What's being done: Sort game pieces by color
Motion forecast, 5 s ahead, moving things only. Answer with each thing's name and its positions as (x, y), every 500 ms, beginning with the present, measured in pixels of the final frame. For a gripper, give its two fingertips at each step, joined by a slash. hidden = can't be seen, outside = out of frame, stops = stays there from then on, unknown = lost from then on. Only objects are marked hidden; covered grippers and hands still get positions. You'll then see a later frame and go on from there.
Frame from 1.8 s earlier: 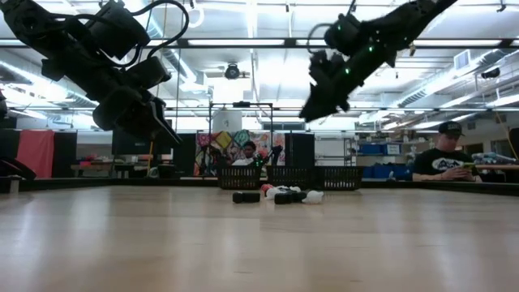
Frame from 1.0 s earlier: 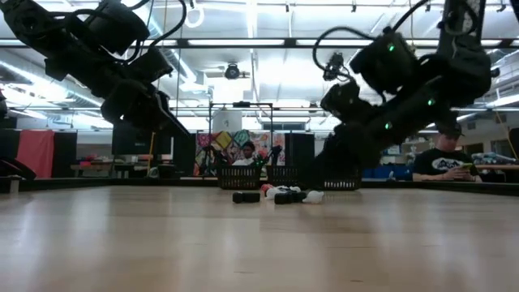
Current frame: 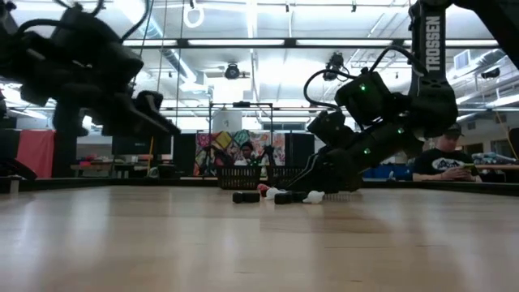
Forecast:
robot's left gripper: (176, 132)/(167, 134) (200, 99)/(197, 94) (202, 93)/(198, 88) (202, 98)/(200, 96) (203, 98)/(200, 96) (203, 96)/(200, 96) (204, 92)/(201, 93) (205, 90)/(202, 91) (205, 90)/(201, 91) (203, 95)/(200, 95) (202, 98)/(199, 99)
robot's right gripper: (288, 196)/(286, 193) (291, 183)/(290, 182) (302, 188)/(301, 186) (315, 158)/(316, 156) (330, 155)/(336, 155) (324, 164)/(332, 166) (324, 166)/(332, 168) (325, 167)/(336, 169) (297, 140)/(304, 144) (290, 188)/(298, 186) (279, 197)/(285, 196)

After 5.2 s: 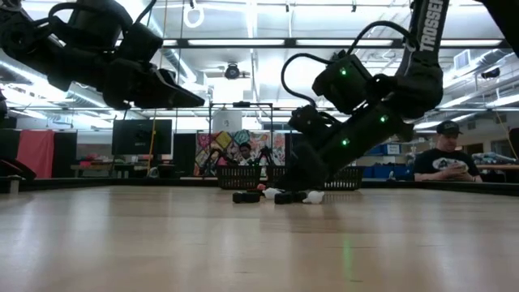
white game piece: hidden (291, 189) (314, 170) hidden hidden hidden hidden hidden hidden hidden hidden
robot's left gripper: (201, 102)/(197, 103) (199, 101)/(193, 102) (199, 100)/(193, 101) (200, 96)/(195, 98) (203, 81)/(198, 84) (205, 70)/(201, 74) (205, 71)/(200, 73) (204, 77)/(199, 78) (204, 80)/(199, 82) (203, 85)/(198, 88) (202, 90)/(197, 92)
robot's right gripper: (276, 203)/(281, 200) (298, 199)/(298, 198) (318, 172)/(319, 171) (336, 157)/(339, 156) (333, 158)/(336, 159) (325, 147)/(332, 148) (297, 133)/(303, 138) (285, 173)/(295, 171) (273, 194)/(283, 190) (280, 204)/(286, 201) (313, 181)/(313, 179)

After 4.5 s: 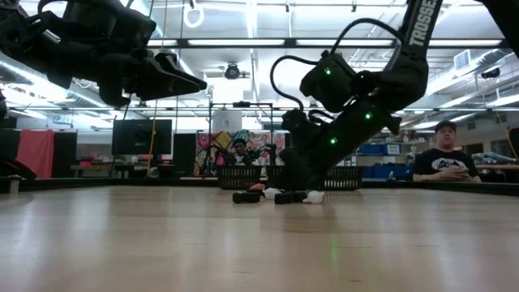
robot's left gripper: (203, 85)/(198, 88) (202, 90)/(197, 92) (201, 95)/(195, 96) (201, 95)/(195, 96) (201, 95)/(195, 96) (201, 95)/(195, 97) (200, 95)/(194, 95) (199, 94)/(190, 90) (224, 145)/(217, 142) (224, 142)/(214, 140) (198, 131)/(182, 126)
robot's right gripper: (280, 204)/(286, 201) (313, 181)/(313, 179) (336, 147)/(336, 147) (340, 154)/(342, 153) (341, 153)/(343, 153) (332, 148)/(336, 148) (304, 137)/(305, 140) (312, 191)/(312, 186) (324, 209)/(325, 204) (346, 205)/(345, 203) (345, 202)/(342, 199)

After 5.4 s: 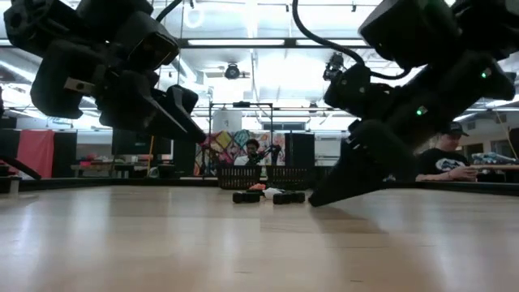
robot's left gripper: (198, 137)/(183, 136) (202, 132)/(187, 133) (205, 132)/(191, 134) (208, 135)/(196, 136) (208, 137)/(196, 138) (199, 145)/(185, 146) (206, 145)/(194, 147) (227, 123)/(221, 122) (221, 134)/(213, 134) (220, 135)/(212, 136) (218, 138)/(210, 138)
robot's right gripper: (321, 209)/(324, 201) (325, 209)/(326, 206) (335, 183)/(336, 182) (327, 157)/(331, 157) (323, 150)/(327, 150) (327, 154)/(333, 155) (296, 136)/(299, 138) (277, 164)/(280, 166) (270, 192)/(281, 193) (276, 196)/(282, 195) (300, 169)/(302, 168)

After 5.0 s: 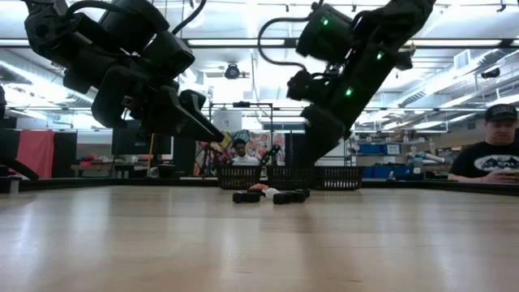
black game piece: (300, 194) (300, 194) (300, 194) (300, 194) (300, 194) (300, 194) (300, 194) (300, 194) (300, 189) (292, 170) (287, 160)
robot's left gripper: (218, 138)/(210, 138) (217, 136)/(209, 136) (219, 133)/(211, 133) (215, 139)/(206, 141) (213, 143)/(203, 145) (197, 156)/(187, 156) (212, 142)/(206, 142) (215, 140)/(209, 140) (208, 147)/(202, 148) (213, 139)/(207, 139) (206, 151)/(199, 151)
robot's right gripper: (300, 169)/(302, 168) (302, 139)/(305, 139) (282, 158)/(286, 157) (284, 160)/(289, 160) (260, 132)/(263, 134) (295, 178)/(297, 178) (302, 195)/(303, 192) (306, 200)/(306, 195) (304, 197)/(305, 195) (286, 177)/(287, 177) (280, 155)/(281, 154)

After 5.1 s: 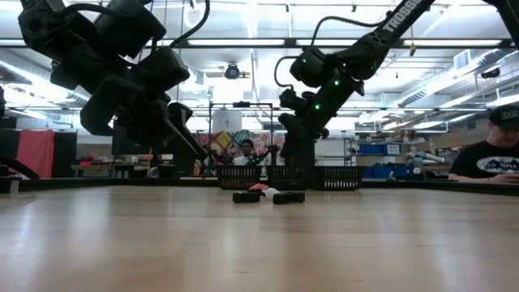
red game piece: (257, 188) (257, 188) (257, 188) (257, 188) (257, 188) (257, 188) (259, 186) (255, 153) (248, 141) hidden hidden
robot's left gripper: (201, 156)/(195, 157) (211, 144)/(204, 146) (222, 154)/(220, 155) (241, 163)/(242, 165) (264, 175)/(266, 177) (258, 193)/(260, 196) (260, 193)/(261, 194) (263, 153)/(264, 153) (244, 148)/(245, 148) (239, 152)/(243, 152) (252, 151)/(247, 152)
robot's right gripper: (282, 156)/(284, 156) (283, 156)/(287, 156) (268, 128)/(270, 130) (284, 130)/(286, 133) (301, 138)/(303, 141) (303, 140)/(304, 143) (308, 148)/(309, 151) (330, 180)/(333, 182) (316, 165)/(319, 168) (316, 164)/(319, 167) (325, 172)/(327, 176)

